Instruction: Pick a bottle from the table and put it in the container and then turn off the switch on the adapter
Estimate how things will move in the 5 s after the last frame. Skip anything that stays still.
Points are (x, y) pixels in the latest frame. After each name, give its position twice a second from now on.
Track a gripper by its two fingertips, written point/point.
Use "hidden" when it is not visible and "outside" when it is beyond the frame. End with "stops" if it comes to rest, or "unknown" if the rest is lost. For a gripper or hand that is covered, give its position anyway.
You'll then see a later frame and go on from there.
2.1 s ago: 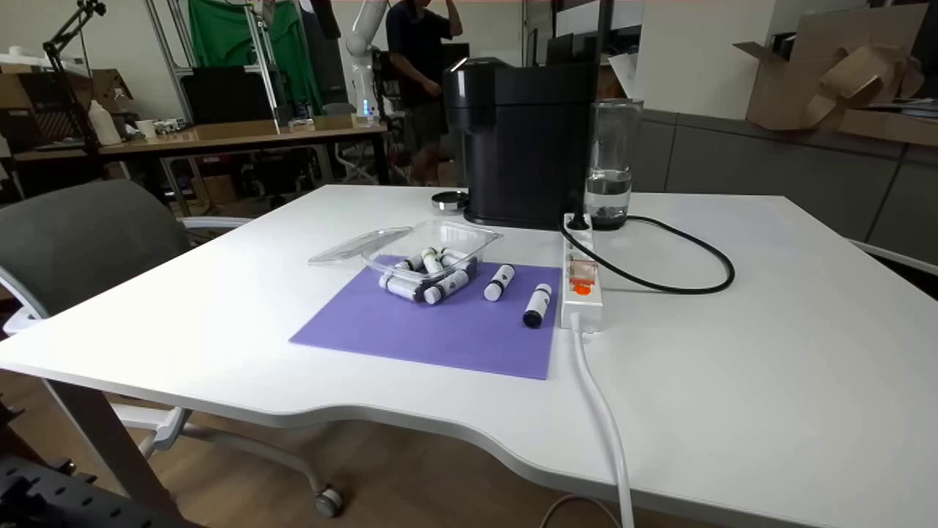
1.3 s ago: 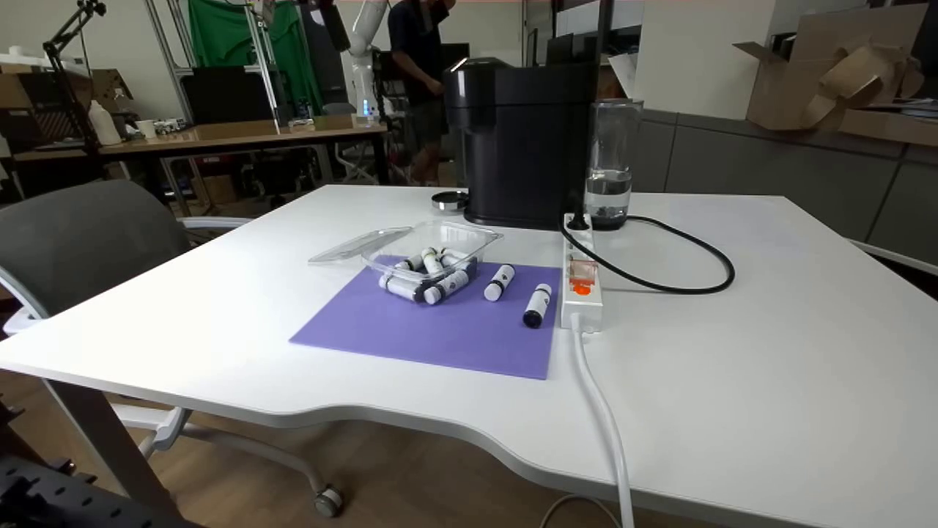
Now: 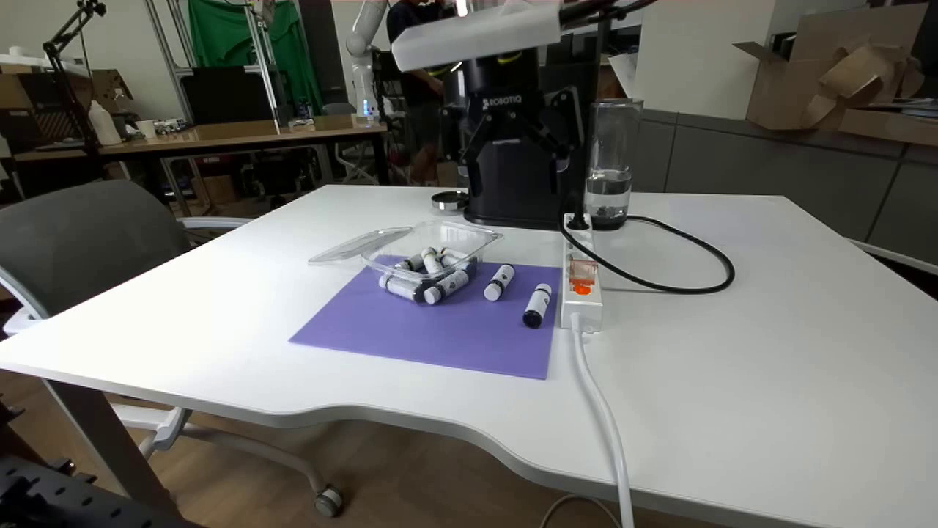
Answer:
white bottle with black cap: (536, 305) (536, 305) (536, 305) (536, 305) (533, 300) (524, 289) (514, 252) (476, 221) (440, 229) (436, 247) (449, 254)
gripper: (554, 191)/(482, 195) (569, 259)/(495, 258) (568, 297)/(497, 295) (561, 314)/(493, 312) (543, 319)/(496, 317) (528, 314)/(510, 313) (533, 261)/(515, 260) (488, 223)/(472, 223) (446, 233)/(430, 233) (438, 267)/(422, 266) (449, 264)/(411, 263)

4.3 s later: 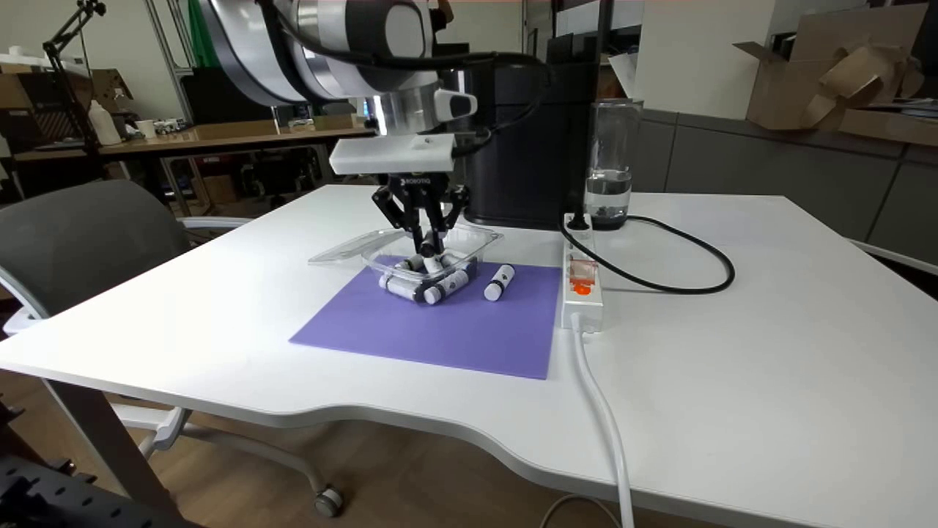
white bottle with black cap: (429, 243) (443, 251) (455, 257) stops
gripper: (439, 252)/(423, 251) (442, 271)/(417, 270) (459, 237)/(407, 238) (507, 183)/(451, 186) (567, 198)/(537, 199) (566, 231)/(566, 231) (570, 266)/(569, 266) (569, 273)/(568, 273) (572, 282)/(571, 282) (584, 282)/(583, 282) (580, 291)/(579, 291)

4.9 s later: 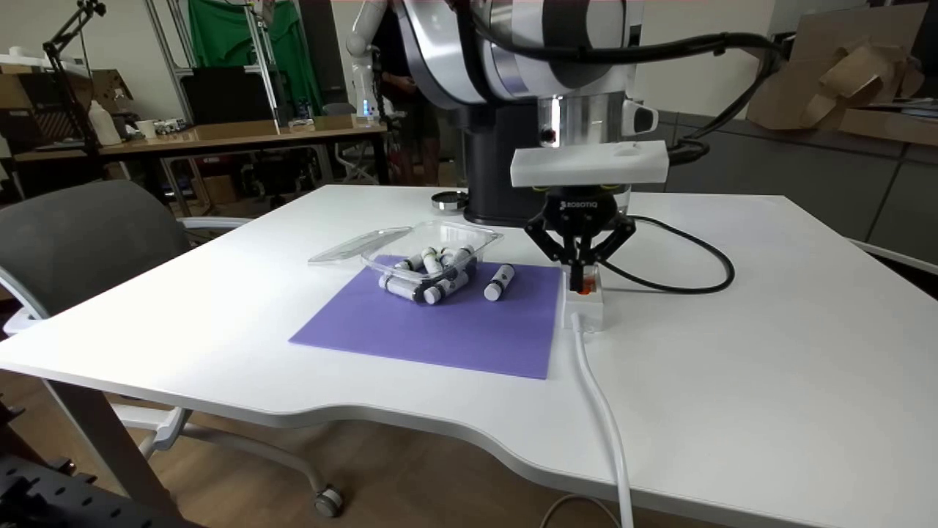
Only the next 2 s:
gripper: (580, 290)/(579, 290) (583, 291)/(582, 291) (582, 276)/(581, 276) (584, 230)/(566, 232) (581, 205)/(526, 210)

